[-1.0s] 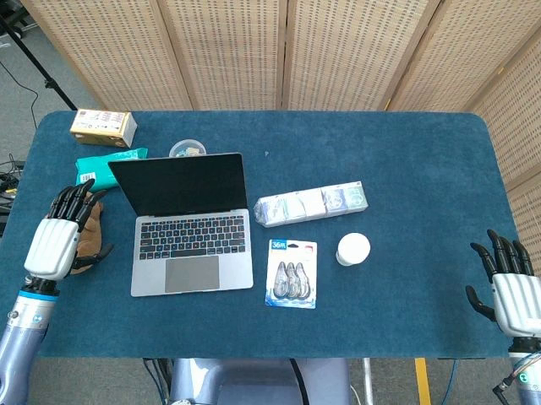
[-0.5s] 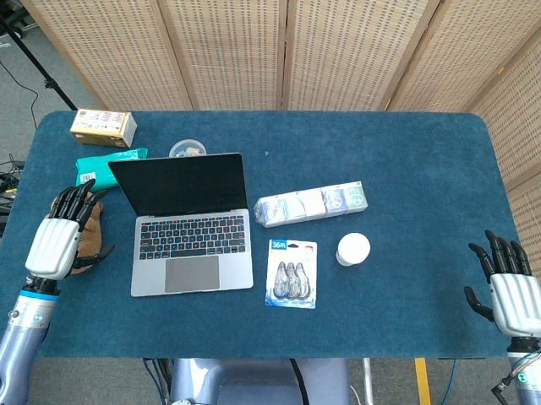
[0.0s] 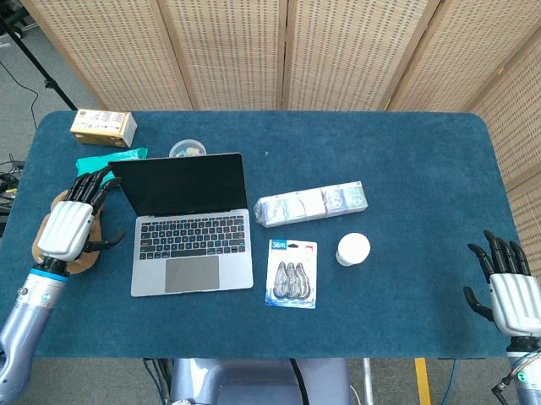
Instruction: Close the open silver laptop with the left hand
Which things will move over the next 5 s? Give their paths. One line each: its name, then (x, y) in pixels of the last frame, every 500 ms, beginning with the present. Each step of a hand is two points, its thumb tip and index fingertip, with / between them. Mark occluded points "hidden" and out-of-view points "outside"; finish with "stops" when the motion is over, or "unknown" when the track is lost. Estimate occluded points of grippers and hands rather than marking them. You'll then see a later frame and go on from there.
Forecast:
left robot hand: (125, 233)/(122, 179) (137, 219)/(135, 163) (134, 202)/(137, 149) (140, 198)/(150, 143) (145, 198)/(162, 144) (152, 198)/(171, 145) (159, 198)/(178, 152) (163, 200)/(181, 159) (166, 202)/(183, 164) (168, 205)/(186, 168) (174, 211)/(189, 175)

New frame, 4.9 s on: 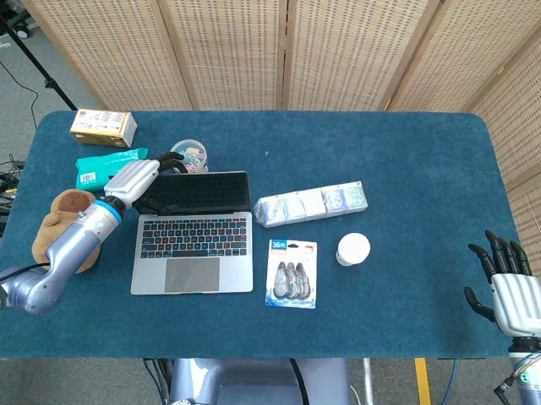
silver laptop: (188, 233) (189, 238) (191, 244) (191, 249) (191, 252) (191, 254) (189, 254) (191, 255) (193, 255) stops
left robot hand: (172, 209)/(188, 173) (183, 216)/(192, 181) (188, 227)/(199, 193) (187, 239)/(199, 205) (189, 254)/(201, 224) (190, 267)/(203, 238) (195, 282)/(208, 252) (195, 296)/(208, 266) (191, 308)/(205, 279) (186, 316)/(200, 288) (182, 318)/(194, 290)
right robot hand: (466, 287)/(468, 245) (467, 288)/(468, 246) (466, 289)/(468, 246) (465, 289)/(469, 246) (468, 289)/(471, 246) (481, 288)/(487, 246) (520, 282)/(530, 241) outside outside outside outside

